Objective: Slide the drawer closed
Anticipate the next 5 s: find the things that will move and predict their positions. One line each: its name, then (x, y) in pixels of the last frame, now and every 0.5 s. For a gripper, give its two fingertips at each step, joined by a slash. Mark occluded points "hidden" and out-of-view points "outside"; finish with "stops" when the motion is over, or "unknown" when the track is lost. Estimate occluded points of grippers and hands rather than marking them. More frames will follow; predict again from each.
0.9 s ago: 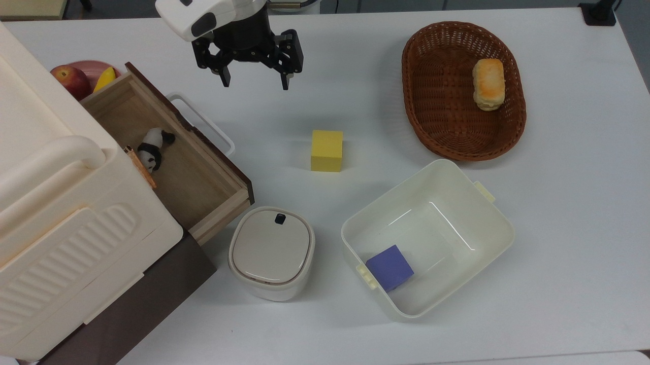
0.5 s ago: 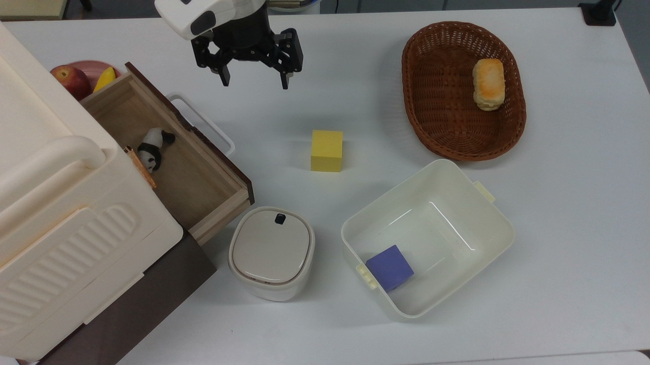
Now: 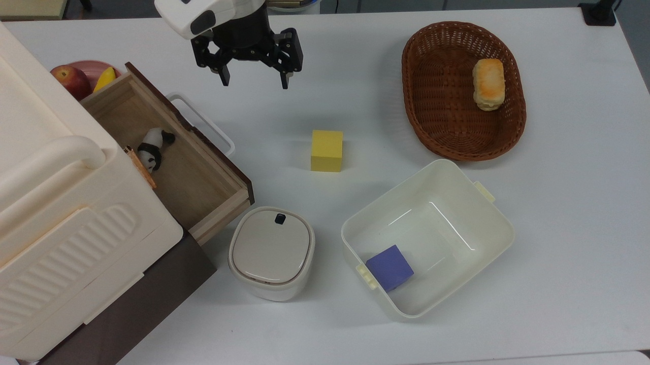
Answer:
wooden drawer with white handle: (155, 159) (155, 159) (155, 159) (155, 159) (155, 159) (155, 159) (144, 167) (117, 185) (97, 200) stops
toy panda: (153, 149) (153, 149) (153, 149) (153, 149) (153, 149) (153, 149) (142, 156) hidden hidden hidden hidden
gripper: (230, 82)/(284, 84) (227, 75)/(281, 78) (245, 79)/(270, 80) (256, 84)/(256, 84) (230, 107)/(230, 107) (218, 121)/(219, 121) (216, 132)/(216, 133) (182, 152)/(182, 152) (158, 171)/(158, 172) (198, 162)/(198, 162) (234, 123)/(246, 125)

